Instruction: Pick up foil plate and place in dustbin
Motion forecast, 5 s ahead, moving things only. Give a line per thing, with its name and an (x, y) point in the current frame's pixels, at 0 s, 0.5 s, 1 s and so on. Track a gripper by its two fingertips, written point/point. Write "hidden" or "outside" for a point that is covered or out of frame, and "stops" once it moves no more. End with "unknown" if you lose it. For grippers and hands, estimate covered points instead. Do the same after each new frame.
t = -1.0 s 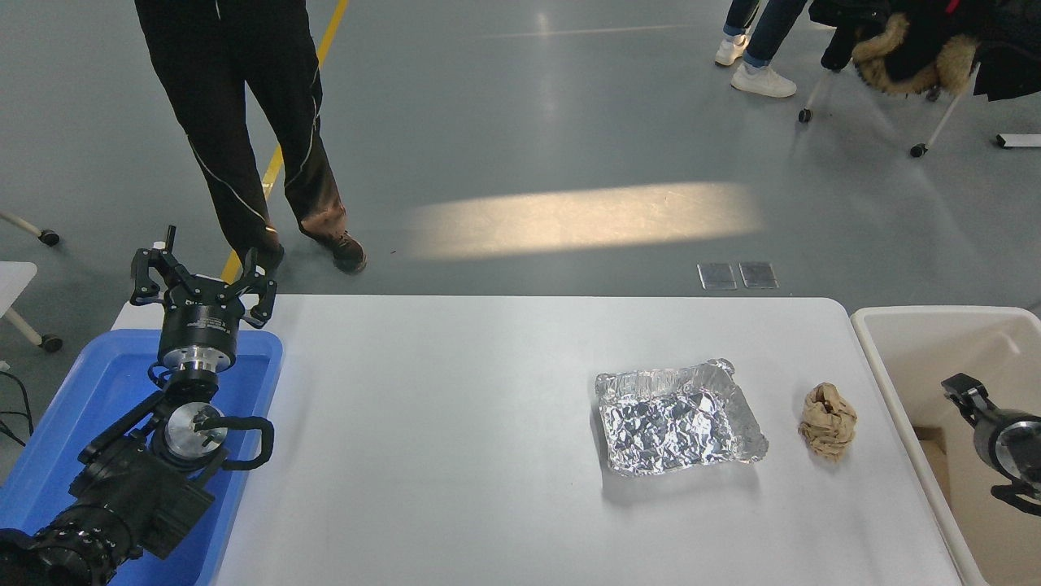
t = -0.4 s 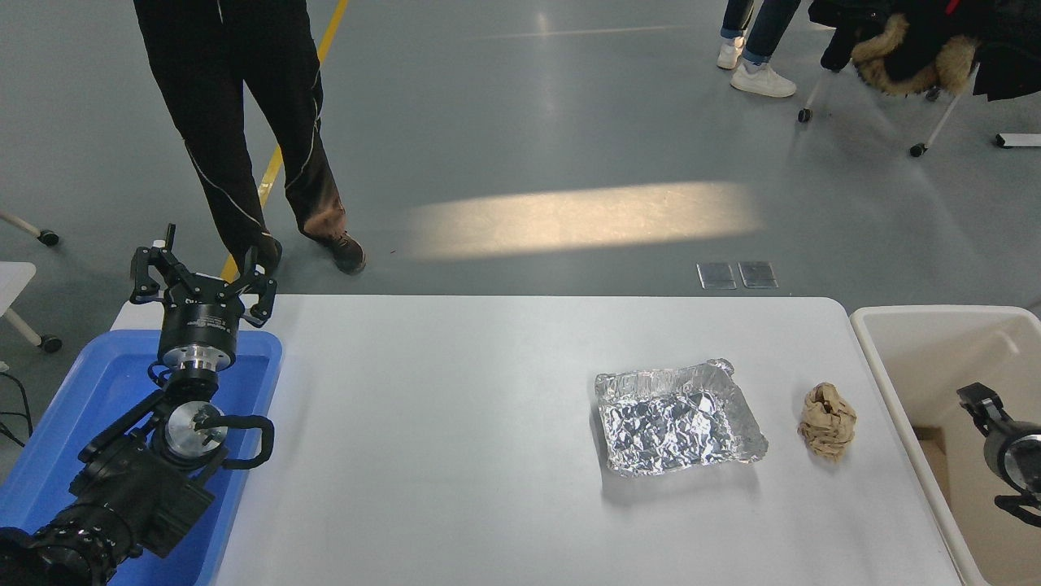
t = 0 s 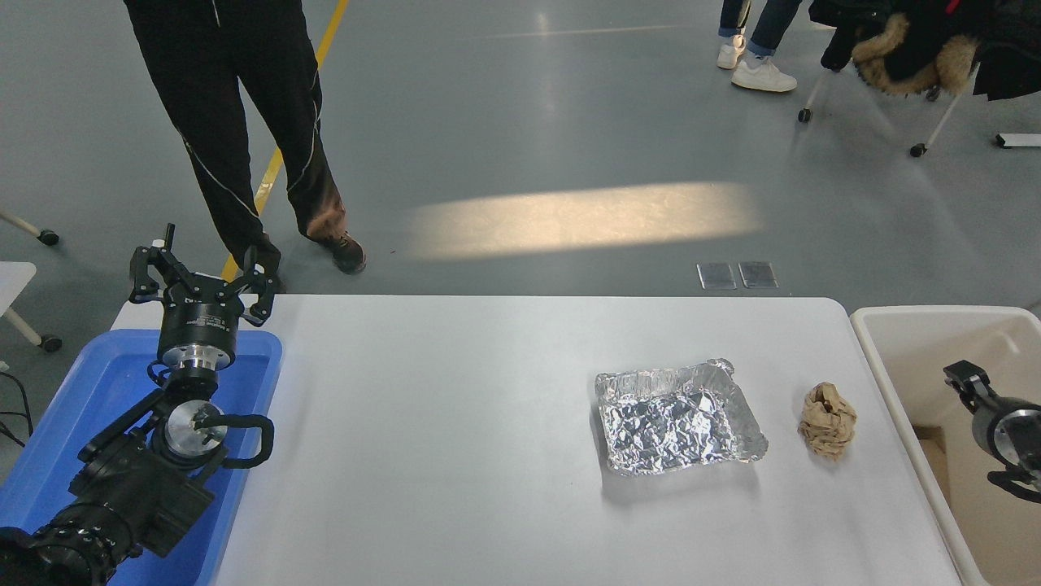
aluminium foil tray: (678, 418) (678, 418) (678, 418) (678, 418) (678, 418) (678, 418) (678, 418) (678, 418) (678, 418) (683, 409) (721, 366)
robot's right gripper: (959, 383)/(995, 442) (871, 299)/(922, 344) (705, 229)/(778, 251) (645, 230)/(733, 241) (655, 266)/(747, 277) (695, 311)/(766, 328) (684, 371)/(748, 379) (707, 396)/(766, 398) (749, 408)/(749, 408) (749, 407)/(749, 407) (801, 362)/(801, 362)

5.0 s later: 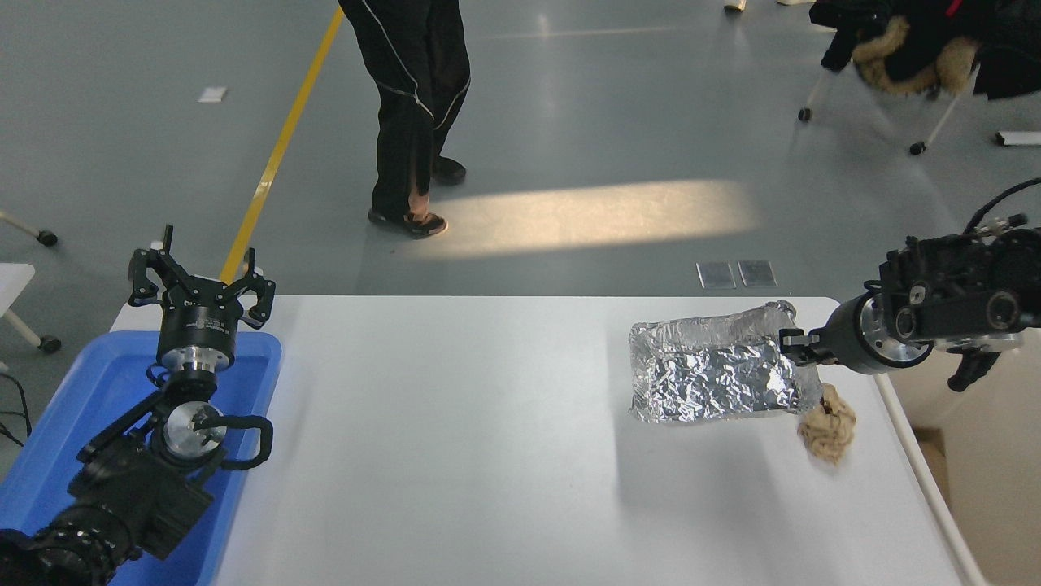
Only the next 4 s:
aluminium foil tray: (722, 365) (740, 306) (797, 287) (914, 289) (990, 350) (990, 432) hidden hidden hidden
robot's right gripper: (802, 360)/(802, 360) (841, 258)/(841, 258) (890, 255)/(890, 255) (1014, 297)/(1014, 297) outside outside outside (953, 326)/(1011, 377) (817, 273)/(902, 306)

